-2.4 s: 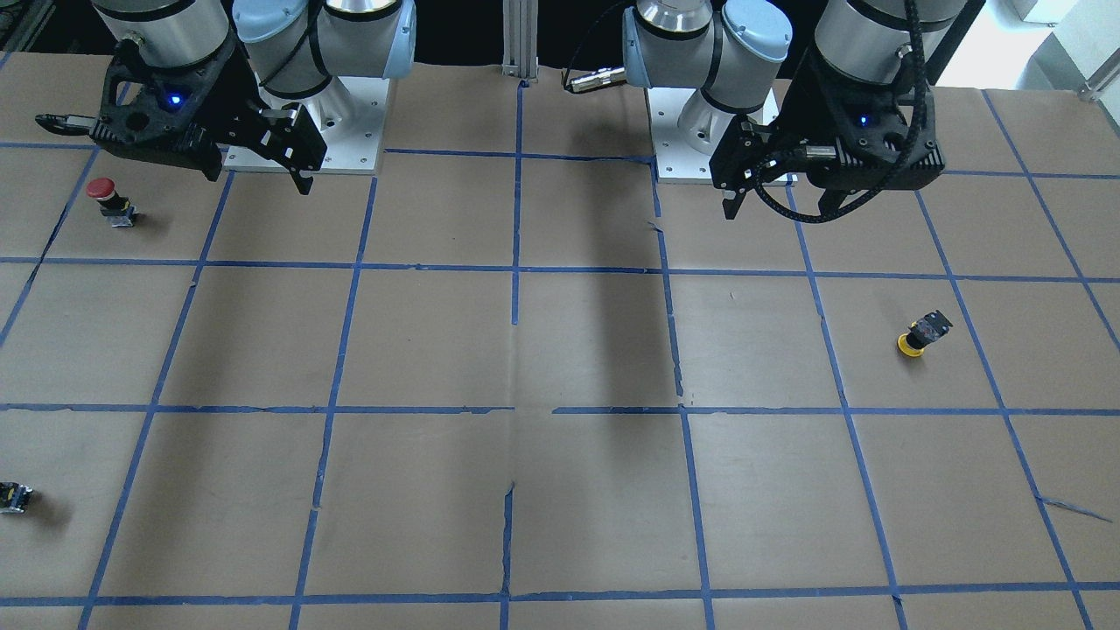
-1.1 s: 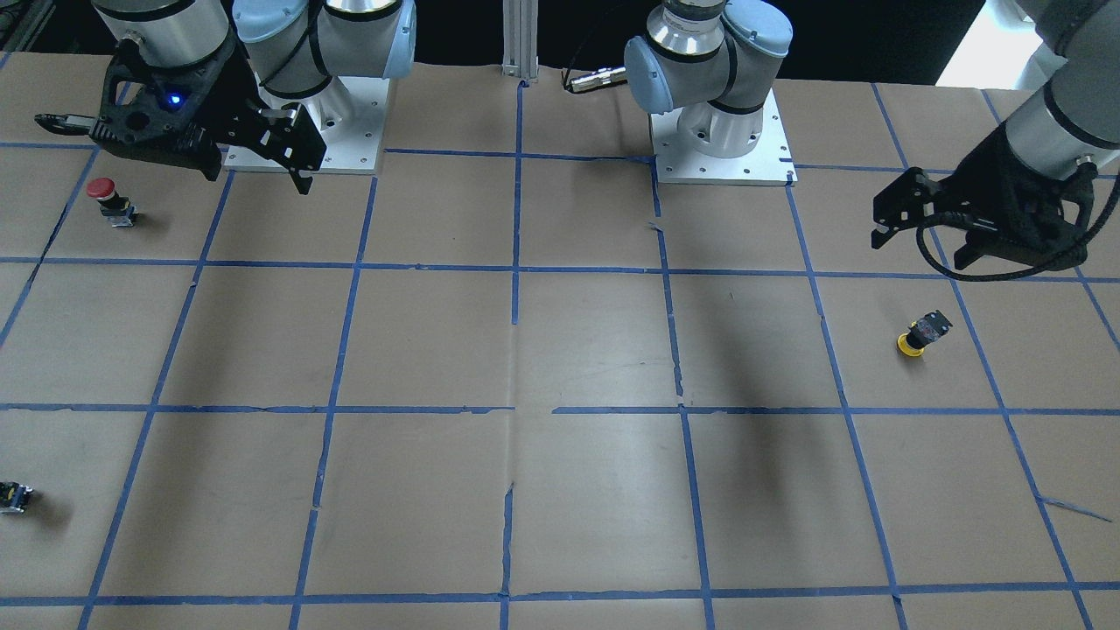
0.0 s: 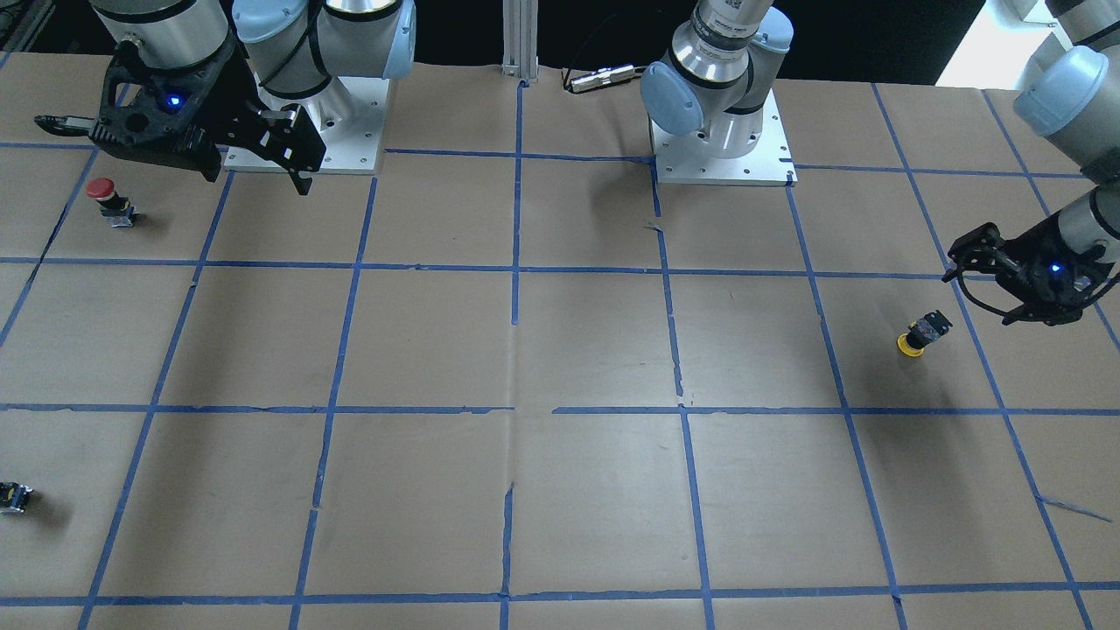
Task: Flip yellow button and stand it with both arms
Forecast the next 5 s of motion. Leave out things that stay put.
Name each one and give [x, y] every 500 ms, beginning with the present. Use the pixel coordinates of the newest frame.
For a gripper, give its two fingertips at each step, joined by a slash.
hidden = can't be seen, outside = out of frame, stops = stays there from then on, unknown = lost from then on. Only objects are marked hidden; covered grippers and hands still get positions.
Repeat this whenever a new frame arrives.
yellow push button: [924, 334] [924, 334] [924, 334] [924, 334] [925, 335] [926, 336] [895, 323] [795, 280] [659, 223] [547, 167] [495, 134]
robot's left gripper: [1001, 319]/[945, 280] [973, 334]/[927, 290] [955, 341]/[912, 298] [953, 343]/[912, 302] [949, 343]/[915, 307] [942, 337]/[923, 318] [926, 331]/[905, 310] [837, 283]/[814, 258] [685, 227]/[665, 194] [572, 177]/[560, 141] [501, 131]/[496, 90]
robot's right gripper: [303, 190]/[219, 177] [304, 190]/[220, 177] [303, 190]/[219, 177] [303, 190]/[219, 177] [306, 192]/[223, 179] [303, 187]/[219, 174] [304, 194]/[221, 180] [319, 220]/[245, 202] [315, 222]/[278, 188] [284, 170]/[283, 119] [328, 148]/[333, 91]

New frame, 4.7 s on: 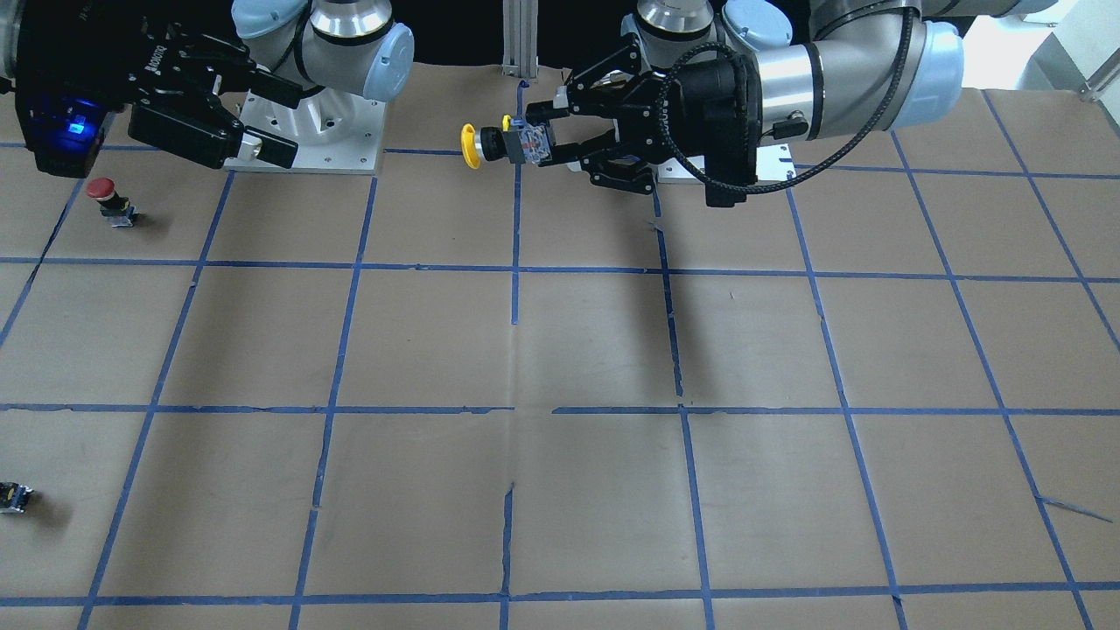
yellow push button: [504, 144] [488, 128] [472, 113] [464, 105] [464, 105] [464, 105] [464, 105] [463, 105] [452, 110] [358, 129] [262, 149]
robot's left gripper: [533, 153]/[523, 114] [493, 125]/[490, 83] [491, 122]/[489, 79] [491, 121]/[489, 79] [491, 120]/[489, 78] [491, 120]/[489, 78] [491, 121]/[489, 79] [491, 120]/[489, 75] [513, 143]/[509, 47] [575, 216]/[541, 143] [664, 241]/[602, 199]
robot's right gripper: [299, 156]/[303, 101] [347, 140]/[351, 82] [378, 118]/[384, 57] [413, 117]/[416, 54] [422, 130]/[429, 64] [424, 142]/[431, 75] [437, 132]/[441, 91] [439, 130]/[442, 99] [425, 134]/[429, 102] [315, 159]/[322, 130] [243, 165]/[234, 147]

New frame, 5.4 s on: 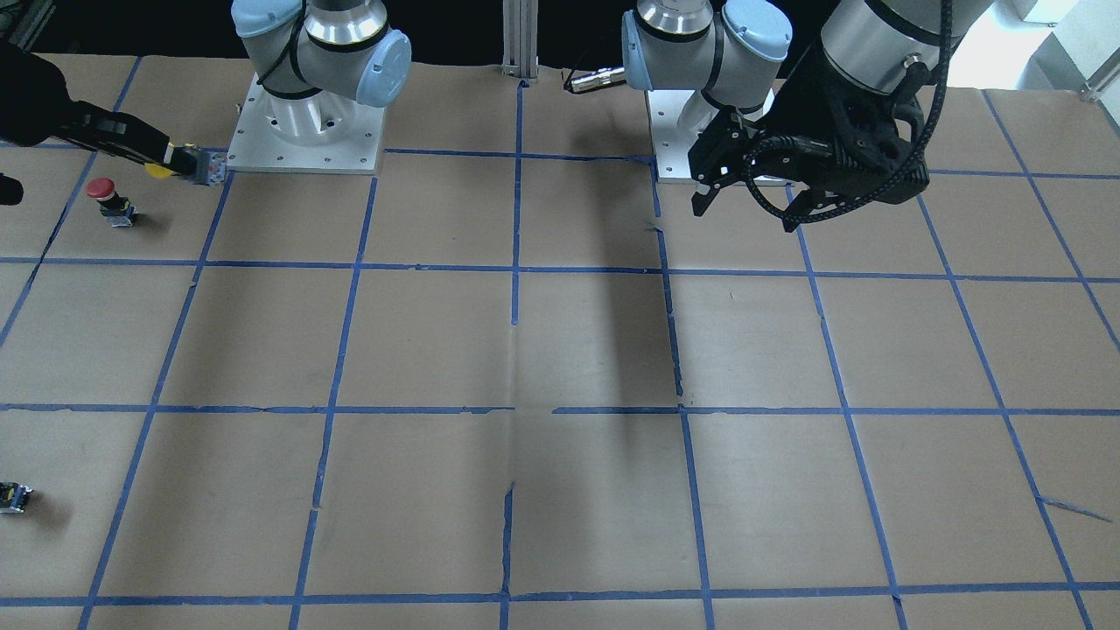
yellow push button: [185, 164] [97, 207] [63, 243] [45, 278] [32, 310] [49, 315] [66, 319] [77, 322] stops
robot's left gripper: [779, 226]/[698, 211] [823, 232]/[738, 228] [832, 232]/[743, 228] [824, 243]/[736, 239] stops
robot's right gripper: [188, 165]/[162, 159] [103, 196]/[68, 206] [41, 234]/[7, 252] [22, 249]/outside [31, 289]/[9, 314] [45, 296]/[27, 321] [65, 300]/[49, 326] [72, 294]/[48, 333] [59, 276]/[20, 331] [62, 221]/outside [182, 190]/[99, 208]

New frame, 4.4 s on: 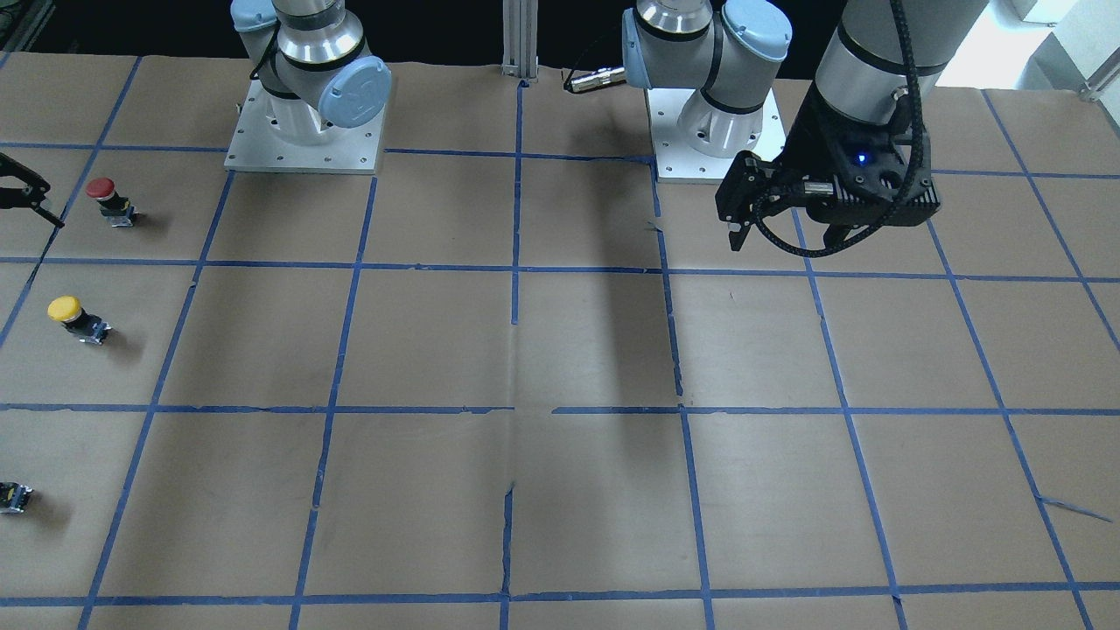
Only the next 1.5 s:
robot's right gripper: [57, 227]/outside [161, 195]/[79, 218] [284, 150]/[200, 145] [331, 150]/[249, 144]

